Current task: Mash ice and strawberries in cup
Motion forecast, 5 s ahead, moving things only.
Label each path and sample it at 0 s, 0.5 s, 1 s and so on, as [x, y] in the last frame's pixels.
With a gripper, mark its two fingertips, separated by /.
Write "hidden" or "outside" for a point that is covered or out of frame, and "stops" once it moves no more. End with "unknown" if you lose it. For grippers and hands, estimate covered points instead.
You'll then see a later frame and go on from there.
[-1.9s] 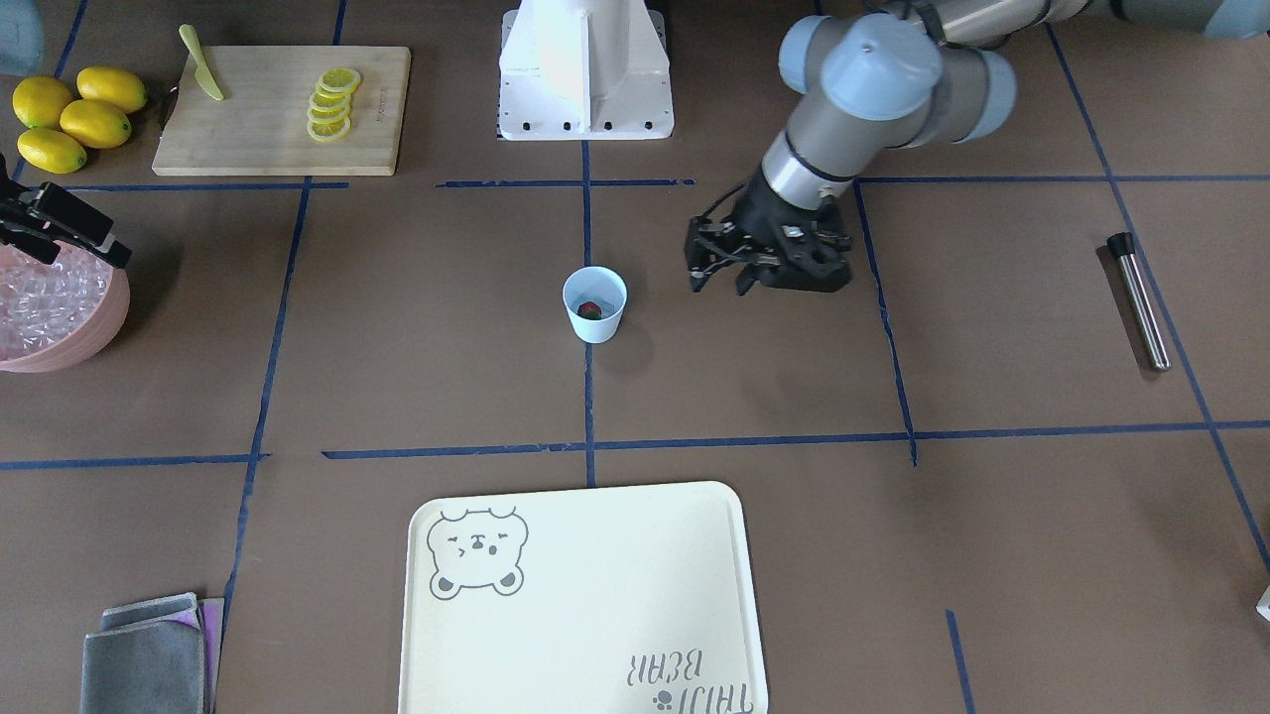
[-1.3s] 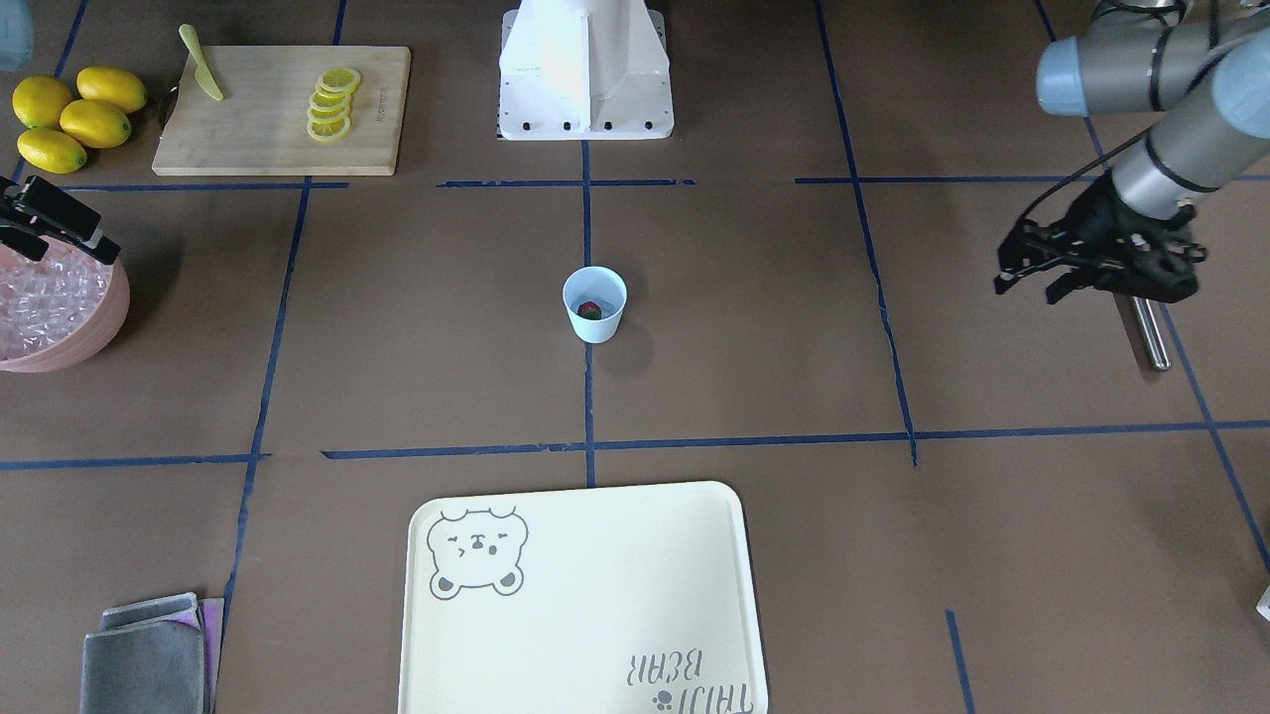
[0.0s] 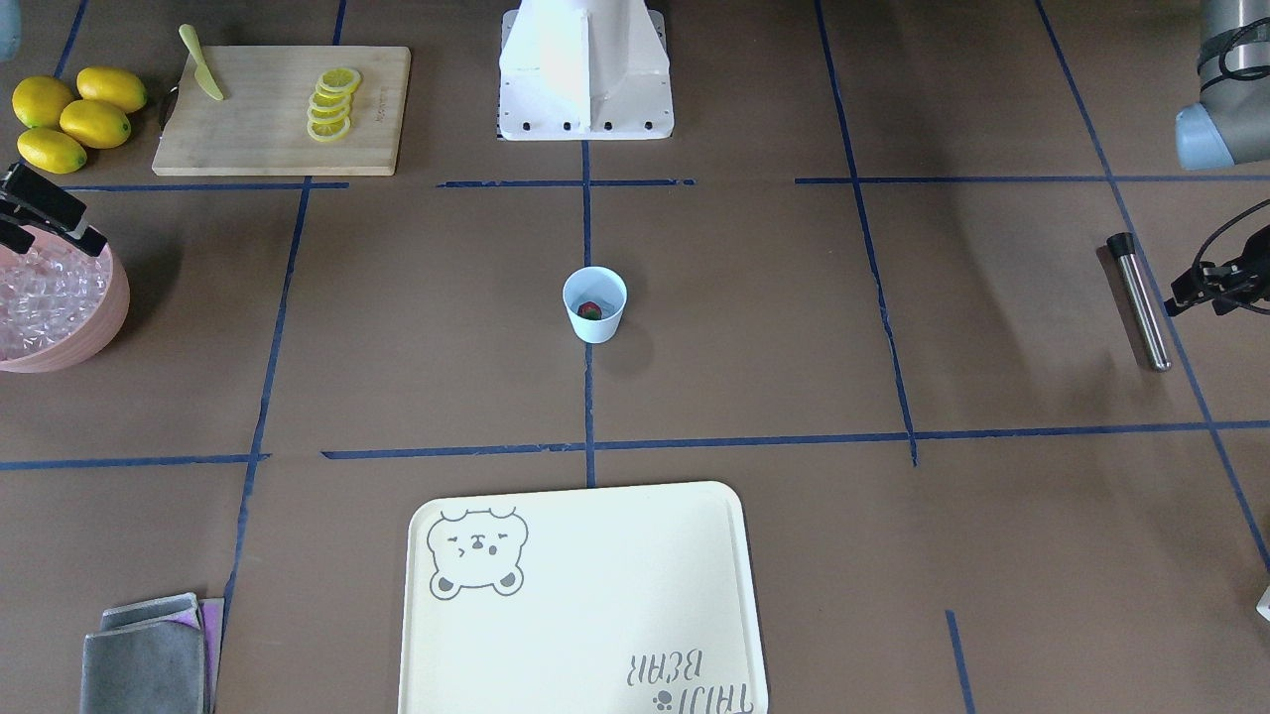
steel muddler with black tip: [1139, 301] [1139, 301] [1139, 301] [1139, 301] [1139, 301] [1131, 302] [1118, 303] [976, 258] [833, 219] [724, 212] [615, 205]
robot's left gripper: [1214, 310]/[1169, 310] [1205, 335]/[1163, 337] [1183, 334]/[1142, 334] [1165, 329]/[1126, 329] [1165, 326]/[1128, 326] [1156, 326]/[1134, 326] [1135, 330]/[1117, 329] [1036, 305]/[1017, 297] [807, 245]/[788, 229] [674, 216]/[657, 194] [606, 207]/[589, 185]

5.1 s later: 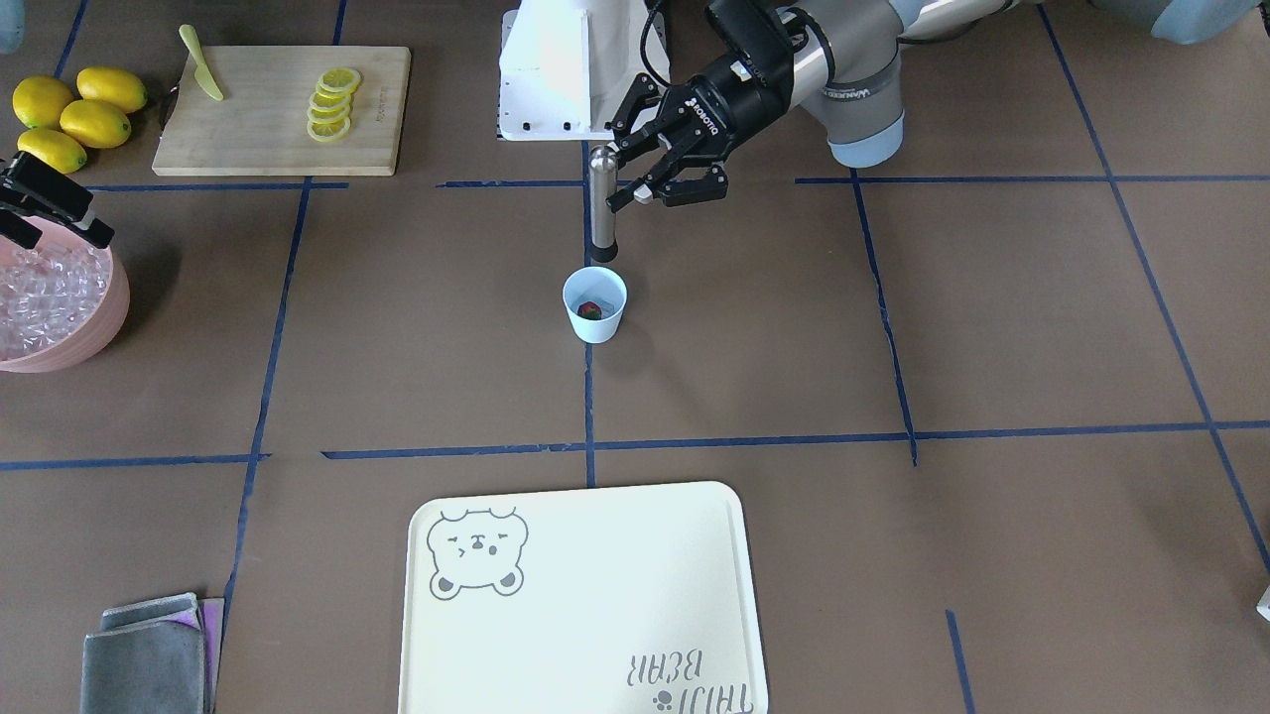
steel muddler with black tip: [603, 204] [601, 220] [597, 235] [594, 249] [594, 251] [586, 238] [578, 226] [585, 222] [641, 236] [789, 267] [917, 282]
robot's left gripper: [604, 207]/[588, 185] [604, 218]/[588, 198] [593, 231]/[577, 213] [596, 246]/[580, 228] [596, 250]/[580, 233] [592, 247]/[577, 230] [579, 219]/[563, 200] [575, 211]/[555, 194] [633, 242]/[611, 229] [765, 314]/[740, 303] [998, 352]/[973, 341]

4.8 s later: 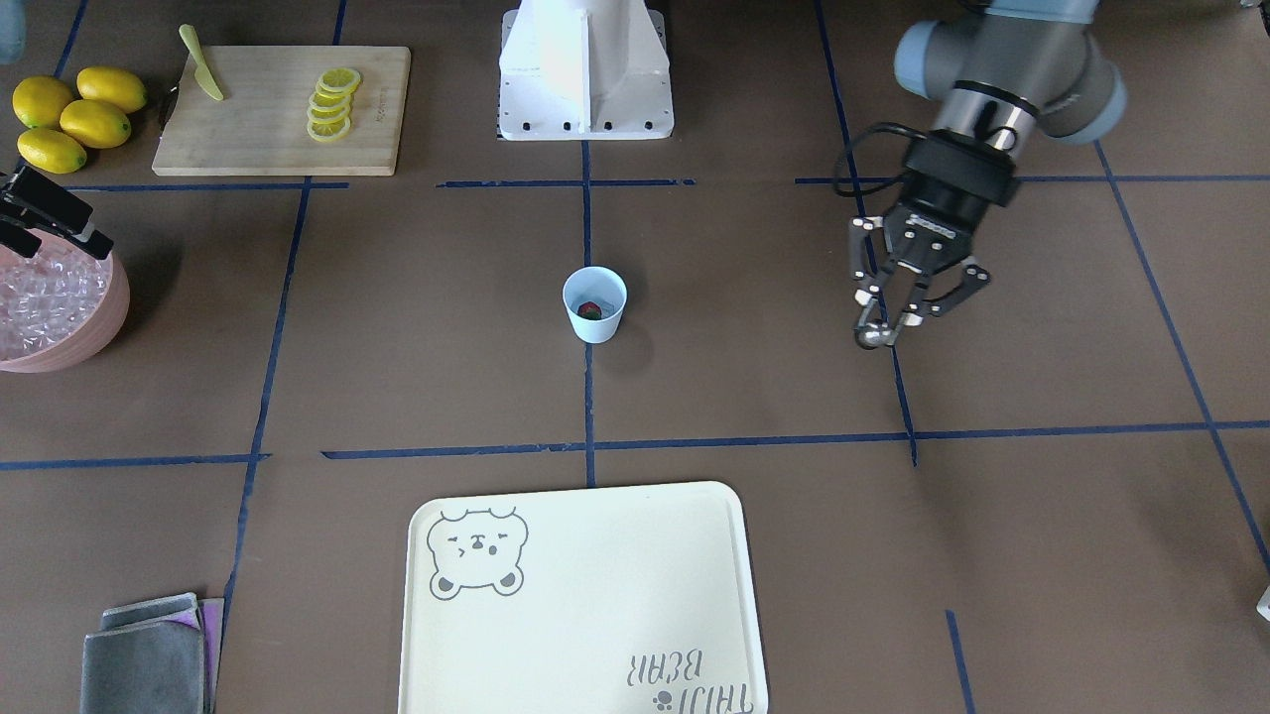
steel muddler with black tip: [867, 284] [973, 280] [1078, 276] [1142, 278] [1145, 287] [1144, 292] [1143, 296] [1142, 300] stops
robot's left gripper: [881, 346]/[856, 334] [1086, 333]/[1063, 325] [1151, 303]/[1132, 302] [1162, 301]/[1143, 301] [1161, 311]/[1142, 310] [1164, 311]/[1145, 311] [1159, 320]/[1140, 320] [1157, 326]/[1138, 326] stops

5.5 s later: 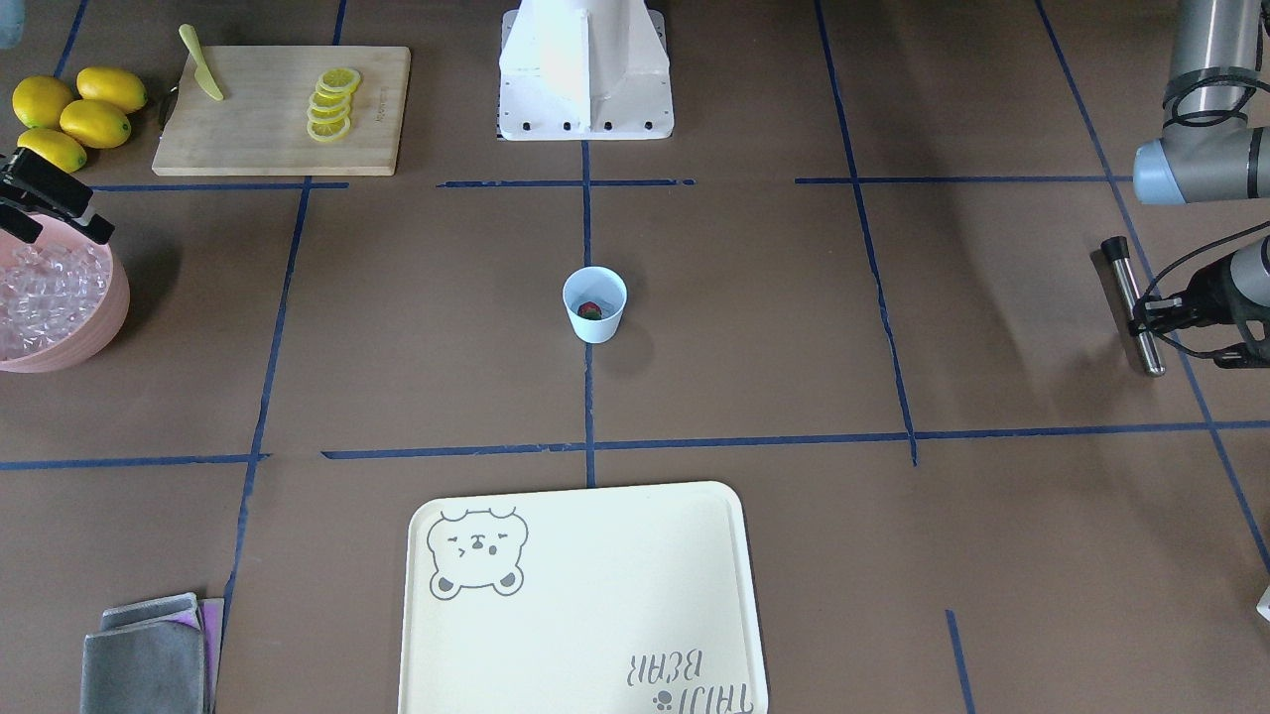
robot's left gripper: [1152, 329]/[1131, 329] [1173, 327]/[1118, 327] [1211, 314]/[1142, 307] outside/[1257, 277] outside outside outside outside outside outside outside/[1267, 168]
robot's right gripper: [107, 237]/[40, 237] [106, 235]/[39, 236] [100, 232]/[32, 233] [35, 240]/outside outside outside outside outside outside outside outside

